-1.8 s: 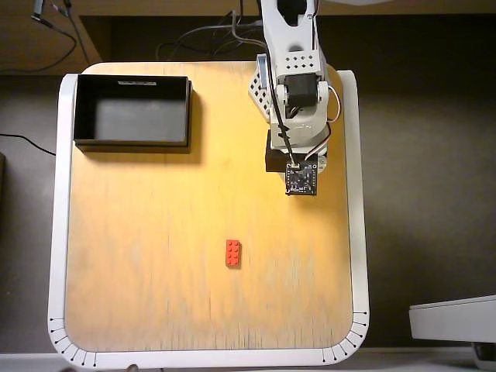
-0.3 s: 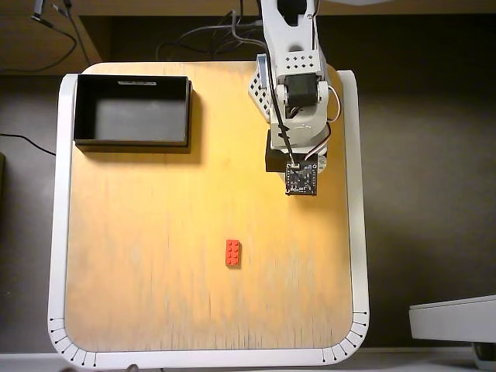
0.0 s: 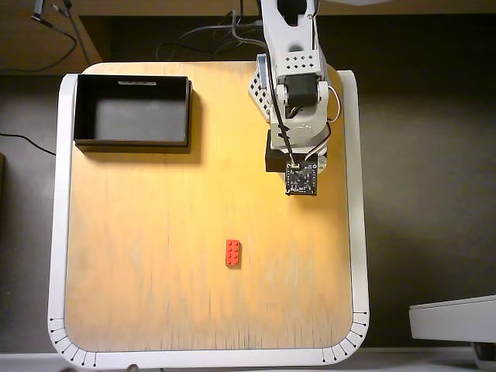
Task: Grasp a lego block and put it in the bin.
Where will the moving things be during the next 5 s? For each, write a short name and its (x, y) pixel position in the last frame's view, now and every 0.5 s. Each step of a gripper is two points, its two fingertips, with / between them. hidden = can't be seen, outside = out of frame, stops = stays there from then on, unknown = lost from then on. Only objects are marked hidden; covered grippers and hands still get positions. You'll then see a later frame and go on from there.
gripper: (342, 255)/(341, 255) (345, 255)/(345, 255) (344, 255)/(344, 255) (312, 273)/(312, 273) (237, 323)/(236, 322) (190, 345)/(196, 339) (186, 356)/(196, 344) (182, 364)/(191, 351) (188, 365)/(195, 351) (199, 369)/(205, 355) outside/(204, 358)

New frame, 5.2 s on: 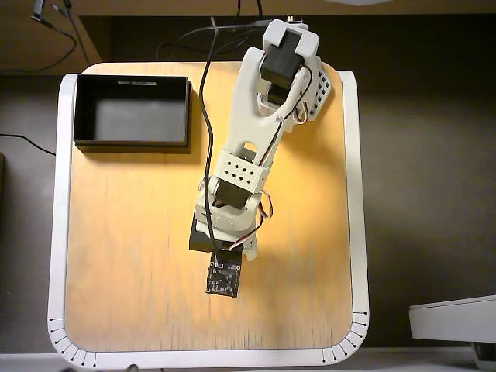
red lego brick: hidden hidden hidden hidden hidden (192, 229) (165, 175) (145, 119) (129, 102) (124, 101) (138, 120)
gripper: outside/(204, 358) outside/(202, 363) (199, 370)/(203, 361) (200, 370)/(204, 360) (201, 369)/(202, 365) (158, 336)/(158, 334) (95, 207)/(95, 208) (30, 120)/(33, 121) outside/(3, 98) outside outside/(4, 112)

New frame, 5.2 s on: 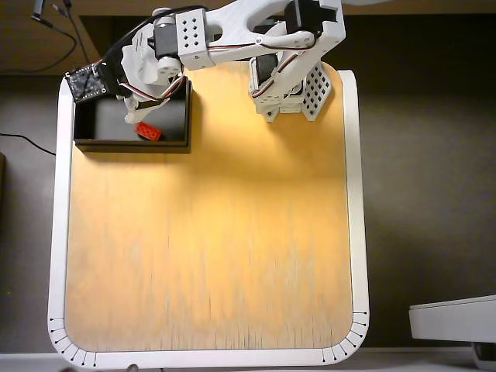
red lego brick: (148, 131) (152, 132) (155, 134) stops
gripper: outside/(9, 114) (18, 160)/(27, 160) (157, 228)/(148, 231) (289, 238)/(289, 238) (348, 236)/(348, 236) (346, 241)/(346, 241) (340, 251)/(340, 251) (338, 256)/(338, 256) (343, 255)/(343, 255) stops

